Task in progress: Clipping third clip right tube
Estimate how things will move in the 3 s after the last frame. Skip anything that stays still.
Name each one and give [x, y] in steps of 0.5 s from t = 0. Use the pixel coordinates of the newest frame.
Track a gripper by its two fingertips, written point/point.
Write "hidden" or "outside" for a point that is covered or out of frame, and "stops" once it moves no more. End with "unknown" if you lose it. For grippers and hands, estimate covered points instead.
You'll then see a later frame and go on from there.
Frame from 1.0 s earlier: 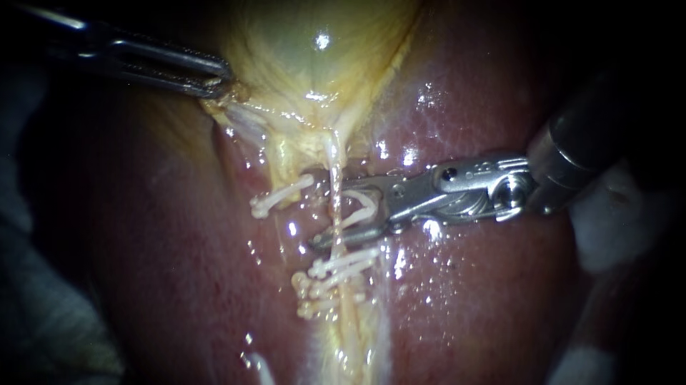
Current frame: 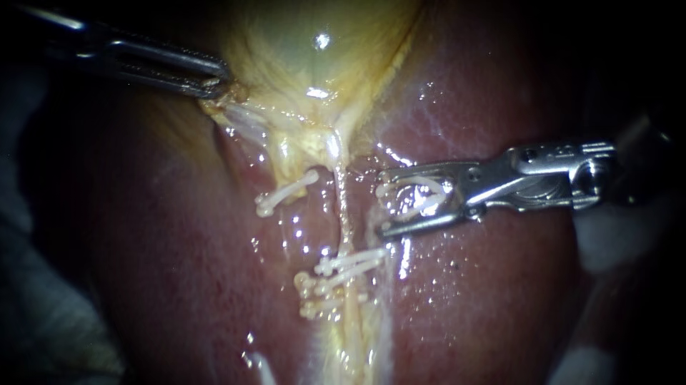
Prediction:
white surgical clip: [414, 201] [404, 205] [389, 196] [363, 199] [344, 201] [336, 197] [336, 194]
right gripper: [381, 179]/[378, 232] [373, 190]/[371, 232] [357, 180]/[355, 218] [329, 183]/[325, 219] [308, 185]/[304, 219] [298, 184]/[293, 218] [294, 182]/[290, 216]

